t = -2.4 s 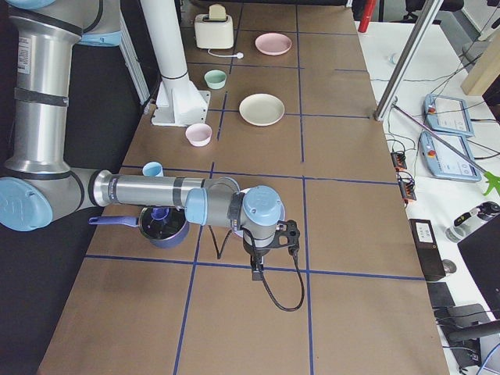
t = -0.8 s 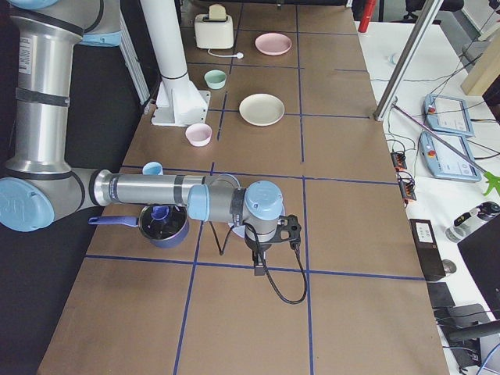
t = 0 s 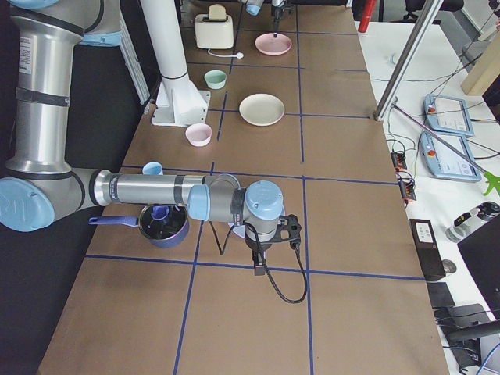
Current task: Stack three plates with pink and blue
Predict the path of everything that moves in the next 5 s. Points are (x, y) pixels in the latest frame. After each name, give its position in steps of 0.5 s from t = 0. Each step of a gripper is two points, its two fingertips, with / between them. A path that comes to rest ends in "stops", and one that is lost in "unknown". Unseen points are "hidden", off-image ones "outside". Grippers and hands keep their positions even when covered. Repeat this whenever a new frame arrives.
pink plate: (273, 44) (273, 45) (276, 49) (280, 63) (269, 87) (266, 95) (264, 103) (262, 109) stops
robot's left gripper: (274, 37)/(273, 42) (273, 41)/(273, 41) (277, 41)/(277, 41) (277, 56)/(278, 56) (264, 79)/(264, 80) (257, 90)/(257, 90) (261, 84)/(261, 88) (280, 42)/(276, 49) (279, 7)/(274, 13) outside/(265, 2) outside/(264, 2)
robot's right gripper: (256, 241)/(258, 269) (256, 241)/(258, 269) (256, 241)/(258, 269) (255, 241)/(257, 269) (255, 242)/(257, 270) (255, 242)/(257, 270) (256, 240)/(258, 268) (260, 233)/(262, 261) (263, 230)/(265, 257) (264, 225)/(263, 251) (261, 229)/(259, 252)

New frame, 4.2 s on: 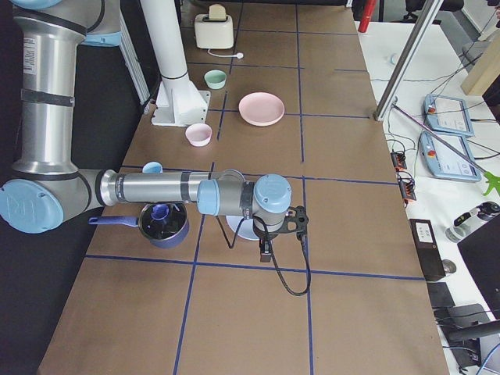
blue plate: (255, 214) (255, 214) (255, 214) (261, 200) (269, 181) (276, 163) (279, 125) (274, 108) (264, 106) stops
robot's right gripper: (264, 228)/(264, 255) (263, 227)/(262, 252) (258, 229)/(256, 252) (256, 232)/(254, 248) (255, 232)/(255, 234) (270, 187)/(270, 188) (276, 139)/(275, 141) (261, 118)/(261, 119) (259, 112)/(256, 118) (277, 115)/(273, 130) (301, 159)/(303, 178)

